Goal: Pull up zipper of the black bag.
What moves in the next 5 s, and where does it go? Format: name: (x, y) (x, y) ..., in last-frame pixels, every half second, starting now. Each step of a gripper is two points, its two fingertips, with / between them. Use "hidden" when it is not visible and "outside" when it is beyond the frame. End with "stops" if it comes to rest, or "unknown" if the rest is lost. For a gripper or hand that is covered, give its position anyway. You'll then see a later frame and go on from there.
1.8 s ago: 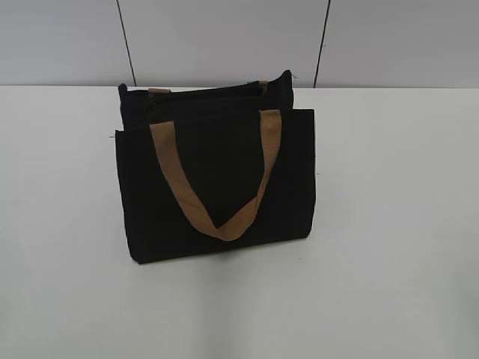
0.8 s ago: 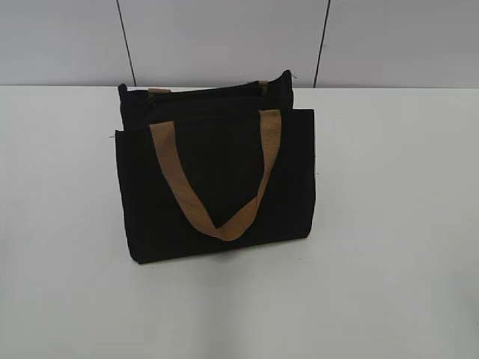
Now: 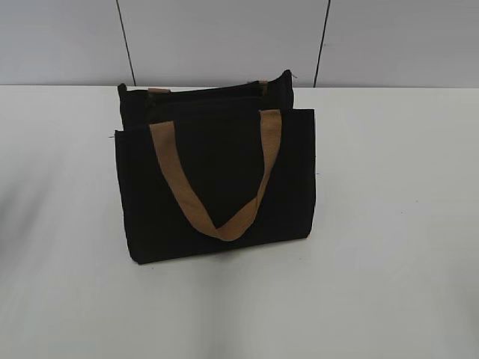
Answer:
metal zipper pull with ring: hidden hidden hidden hidden (124, 117) (116, 111) (116, 109) (118, 107) (119, 108) (119, 110) (124, 103)
robot's left gripper: outside (61, 153)/(76, 162) (134, 181)/(141, 194) (151, 176)/(153, 180) (134, 155)/(135, 156) (97, 101)/(98, 102) (98, 99)/(99, 100) (104, 110)/(105, 111) (93, 98)/(94, 99) (91, 93)/(92, 94) (92, 92)/(93, 93)
robot's right gripper: outside outside outside outside outside outside (449, 100)/outside (206, 70)/(243, 69) (89, 107)/(125, 108) (101, 115)/(130, 118) (124, 111)/(124, 111)

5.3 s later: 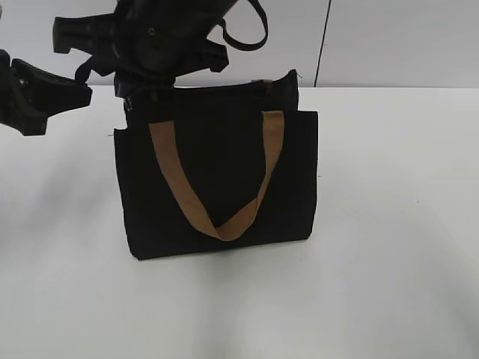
metal zipper pull with ring: (128, 97) (165, 99) (190, 96) (177, 98) (157, 97) (219, 95) (281, 93) hidden (270, 101) stops
robot's left gripper: (89, 93)/(89, 94) (79, 102)/(80, 103) (63, 87)/(64, 88) (55, 85)/(56, 86) (43, 83)/(44, 83) (41, 83)/(42, 83) (41, 83)/(42, 83) (38, 98)/(59, 104) (29, 117)/(61, 115) (27, 85)/(53, 82) (73, 66)/(104, 67)
robot's right gripper: (121, 87)/(121, 87) (168, 99)/(168, 99) (201, 87)/(201, 87) (180, 89)/(180, 89) (163, 86)/(163, 86) (208, 94)/(208, 94) (292, 83)/(292, 83) (279, 98)/(294, 90) (263, 54)/(301, 37) (331, 58)/(373, 35) outside

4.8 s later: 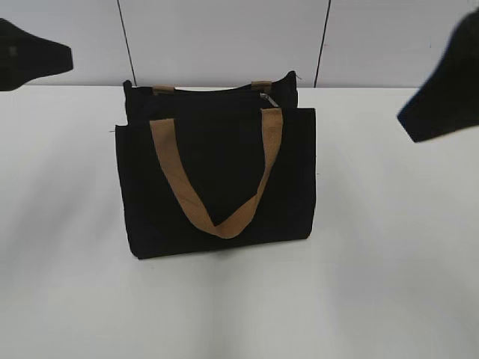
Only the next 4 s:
robot's left gripper: (38, 61)/(68, 59) (85, 99)/(120, 106) (50, 214)/(86, 233) outside outside stops
robot's right gripper: (411, 121)/(453, 91) outside outside stops

